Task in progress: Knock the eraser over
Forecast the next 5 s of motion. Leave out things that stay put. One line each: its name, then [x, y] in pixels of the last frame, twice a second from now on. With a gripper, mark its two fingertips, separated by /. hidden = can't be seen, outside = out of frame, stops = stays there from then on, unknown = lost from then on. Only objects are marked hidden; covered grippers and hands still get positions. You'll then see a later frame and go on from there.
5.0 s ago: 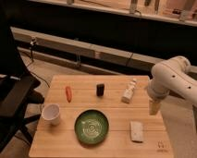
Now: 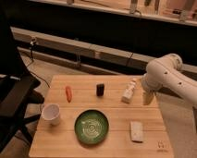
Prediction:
robot's right gripper: [145, 105]/[140, 84] [145, 103]/[139, 82] [144, 102]/[138, 81] [143, 101]/[137, 81] [142, 100]/[136, 80] [142, 99]/[136, 79] [141, 98]/[135, 78] [141, 98]/[134, 78] [140, 97]/[134, 77] [135, 92]/[130, 80] [123, 87]/[123, 86]

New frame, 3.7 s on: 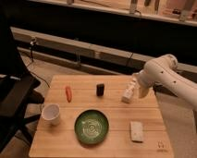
robot's right gripper: [140, 97]/[134, 78] [139, 96]/[133, 78] [129, 89]/[125, 83] [122, 87]/[121, 86] [114, 87]/[113, 86] [111, 91]/[110, 90] [111, 89]/[110, 88] [110, 89]/[109, 88] [109, 89]/[108, 88] [108, 88]/[107, 87] [107, 88]/[106, 87]

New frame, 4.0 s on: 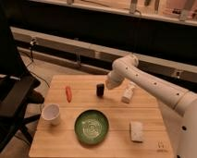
black eraser: [100, 90] [100, 90] [100, 90] [100, 90] [99, 90] [99, 90] [99, 89] [98, 89] [98, 89] [97, 89] [95, 87]
robot's right gripper: [109, 89]/[108, 88] [108, 88]/[107, 87] [107, 88]/[106, 87] [106, 88]/[106, 87] [106, 88]/[105, 87] [105, 88]/[104, 87] [104, 87]/[104, 87] [104, 87]/[103, 86] [103, 87]/[102, 86] stops

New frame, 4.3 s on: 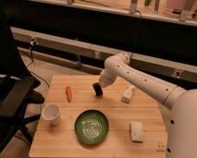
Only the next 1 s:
black eraser: [98, 89] [97, 89] [92, 84]

